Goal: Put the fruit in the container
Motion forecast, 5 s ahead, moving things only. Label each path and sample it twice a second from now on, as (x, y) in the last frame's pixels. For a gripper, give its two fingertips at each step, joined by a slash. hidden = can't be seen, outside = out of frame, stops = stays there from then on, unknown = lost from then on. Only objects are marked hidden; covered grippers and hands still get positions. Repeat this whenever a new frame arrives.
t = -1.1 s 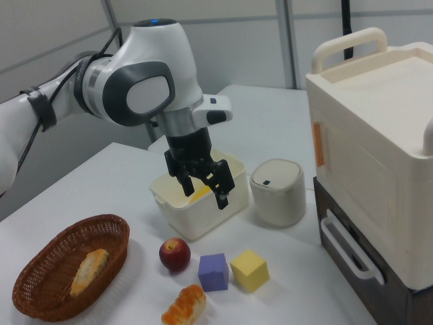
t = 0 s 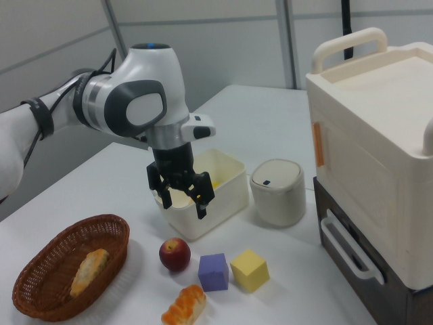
red apple: (175, 255) (175, 255) (175, 255) (175, 254) (176, 254) (184, 235) (192, 215) (199, 198) hidden hidden hidden
gripper: (202, 217)/(170, 208) (186, 232)/(158, 222) (181, 246)/(155, 237) (181, 259)/(157, 250) (184, 257)/(164, 249) (191, 246)/(172, 239) (199, 225)/(180, 217) (204, 200)/(189, 188) (198, 185)/(184, 172) (195, 184)/(178, 169) (200, 188)/(181, 175)

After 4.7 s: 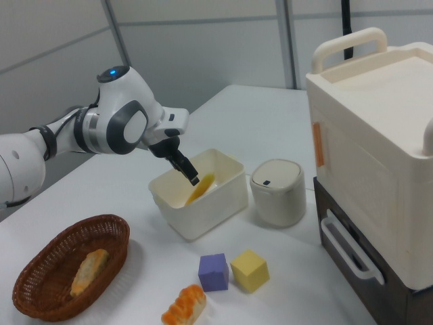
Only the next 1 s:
yellow banana: (200, 190) (196, 197) (195, 200)
gripper: (196, 183)/(180, 168) (201, 199)/(178, 189) (213, 207)/(187, 198)

